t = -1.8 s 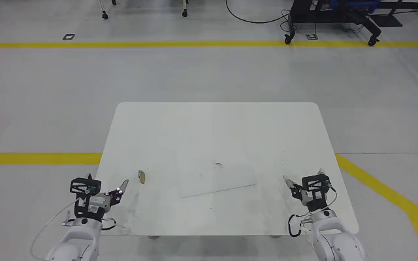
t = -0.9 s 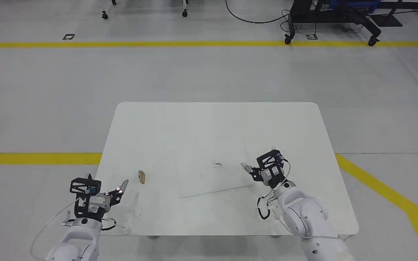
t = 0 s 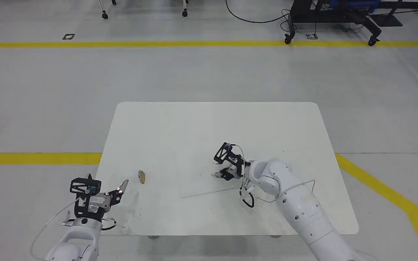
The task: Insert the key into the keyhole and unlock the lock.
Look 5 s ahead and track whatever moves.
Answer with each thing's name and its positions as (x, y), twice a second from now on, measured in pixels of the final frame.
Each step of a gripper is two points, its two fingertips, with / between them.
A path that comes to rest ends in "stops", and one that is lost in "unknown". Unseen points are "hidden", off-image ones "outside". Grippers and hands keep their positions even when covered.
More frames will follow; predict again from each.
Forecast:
small silver key: (218, 164) hidden (229, 147) (232, 148) (233, 149) (223, 154) (214, 158) (208, 164) (206, 167) (202, 169) (199, 170)
robot's left gripper: (87, 176)/(130, 182) (87, 176)/(130, 182) (87, 176)/(130, 182) (87, 176)/(130, 182) (157, 172)/(180, 188) (182, 181)/(190, 189) (198, 171)/(201, 172) (203, 169)/(205, 169) (202, 167)/(204, 167) (203, 167)/(203, 167) (197, 167)/(197, 167)
robot's right gripper: (212, 178)/(229, 153) (215, 159)/(216, 158) (227, 142)/(227, 141) (245, 140)/(245, 140) (233, 143)/(233, 143) (230, 144)/(230, 144) (215, 151)/(215, 151) (209, 156)/(209, 156) (205, 159)/(205, 159) (203, 162)/(203, 162) (207, 161)/(206, 162)

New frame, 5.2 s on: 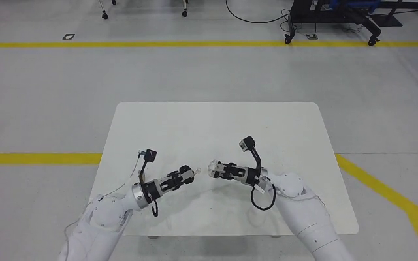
small silver key: (198, 171) (202, 182) (202, 186) (211, 176) (232, 151) (236, 146) stops
brass padlock: (142, 177) (142, 177) (142, 177) (142, 177) (142, 177) (142, 177) (142, 177) (142, 177) (143, 176) (142, 174) (155, 169)
robot's left gripper: (194, 171)/(194, 171) (199, 183)/(199, 183) (198, 181)/(198, 181) (179, 173)/(184, 176) (116, 169)/(140, 174) (112, 182)/(147, 185) (129, 177)/(148, 177) (133, 174)/(144, 173) (141, 171)/(141, 171) (138, 172)/(138, 172) (145, 164)/(145, 164)
robot's right gripper: (210, 166)/(208, 168) (202, 179)/(202, 180) (201, 184)/(201, 184) (215, 163)/(215, 163) (238, 144)/(238, 144) stops

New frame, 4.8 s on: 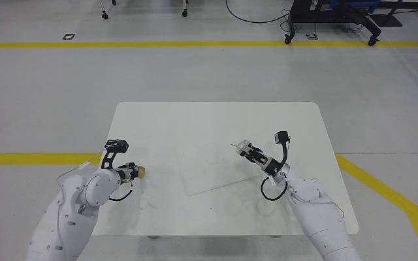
small silver key: (236, 146) (236, 146) (234, 136) (228, 131) (217, 134) (216, 141) (225, 140) (228, 139) (228, 138) stops
brass padlock: (140, 172) (177, 166) (188, 159) (202, 153) (211, 152) (208, 157) (204, 162) (201, 154) (206, 146) (209, 142) (203, 133)
robot's left gripper: (137, 168)/(137, 168) (175, 162)/(175, 162) (186, 162)/(187, 162) (199, 147)/(199, 147) (207, 148)/(208, 148) (204, 147)/(204, 147) (208, 154)/(208, 154) (201, 146)/(201, 146) (212, 139)/(212, 139) (213, 137)/(213, 137) (204, 125)/(203, 125)
robot's right gripper: (238, 144)/(238, 144) (238, 144)/(238, 144) (238, 144)/(238, 144) (230, 129)/(230, 129) (220, 132)/(220, 132) (213, 144)/(213, 144) (229, 138)/(229, 138) (231, 136)/(231, 136) (230, 138)/(230, 138) (231, 136)/(231, 136) (233, 134)/(233, 134)

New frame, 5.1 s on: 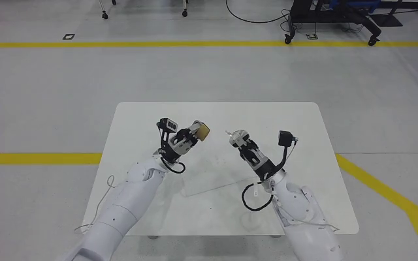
brass padlock: (201, 130) (206, 126) (209, 124) (211, 122) (213, 121) (214, 121) (216, 122) (217, 125) (218, 128) stops
robot's left gripper: (204, 123)/(204, 122) (208, 117)/(208, 117) (208, 117)/(208, 117) (212, 113)/(212, 113) (212, 112)/(212, 112) (215, 112)/(215, 112) (220, 114)/(219, 114) (216, 113)/(216, 113) (220, 119)/(220, 119) stops
robot's right gripper: (233, 133)/(233, 133) (233, 134)/(233, 134) (232, 135)/(232, 135) (227, 132)/(228, 132) (226, 131)/(226, 131) (225, 131)/(225, 131) (225, 130)/(226, 130) (227, 135)/(227, 135) (227, 142)/(227, 142) (225, 141)/(225, 141) (224, 141)/(224, 141)

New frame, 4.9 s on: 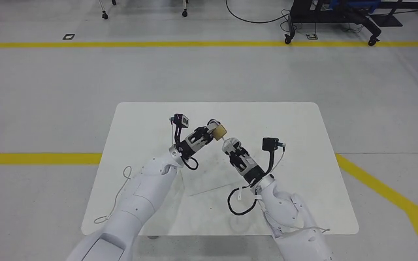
small silver key: (224, 140) (223, 140) (222, 141) (221, 141) (220, 140) (218, 139) (213, 140) (219, 145) (220, 149) (222, 153) (215, 141)
brass padlock: (217, 130) (217, 131) (216, 131) (215, 132) (214, 131) (212, 130) (206, 130) (213, 136) (215, 139) (218, 143) (209, 133)
robot's left gripper: (220, 122)/(220, 122) (221, 123)/(221, 123) (220, 124)/(220, 124) (218, 123)/(217, 122) (218, 123)/(218, 122) (215, 121)/(215, 121) (209, 119)/(209, 119) (218, 127)/(218, 127) (218, 129)/(218, 129) (222, 134)/(222, 134) (208, 122)/(208, 122)
robot's right gripper: (224, 141)/(224, 141) (223, 141)/(223, 141) (220, 140)/(220, 140) (218, 141)/(227, 141) (220, 141)/(220, 141) (221, 140)/(227, 140) (222, 144)/(230, 146) (229, 135)/(224, 148) (227, 136)/(222, 152) stops

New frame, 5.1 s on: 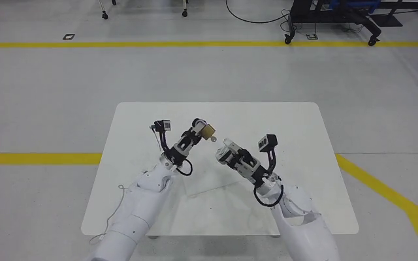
small silver key: (213, 138) (216, 141) (218, 143) (218, 143) (219, 144) (221, 147) (221, 147) (208, 153) (217, 163) (223, 161) (231, 159)
brass padlock: (206, 130) (210, 132) (212, 134) (212, 134) (214, 135) (216, 137) (215, 138) (209, 144) (218, 153) (223, 152) (233, 150)
robot's left gripper: (205, 121)/(205, 121) (211, 123)/(210, 123) (216, 125)/(216, 125) (215, 124)/(215, 124) (216, 125)/(216, 125) (218, 125)/(218, 125) (215, 125)/(215, 125) (215, 130)/(215, 130) (222, 148)/(223, 148) (217, 151)/(224, 151) (181, 139)/(201, 140)
robot's right gripper: (227, 139)/(219, 151) (226, 141)/(217, 151) (223, 138)/(215, 147) (223, 140)/(218, 145) (220, 142)/(215, 149) (218, 147)/(218, 147) (223, 147)/(223, 148) (244, 141)/(222, 158) (251, 139)/(221, 162) stops

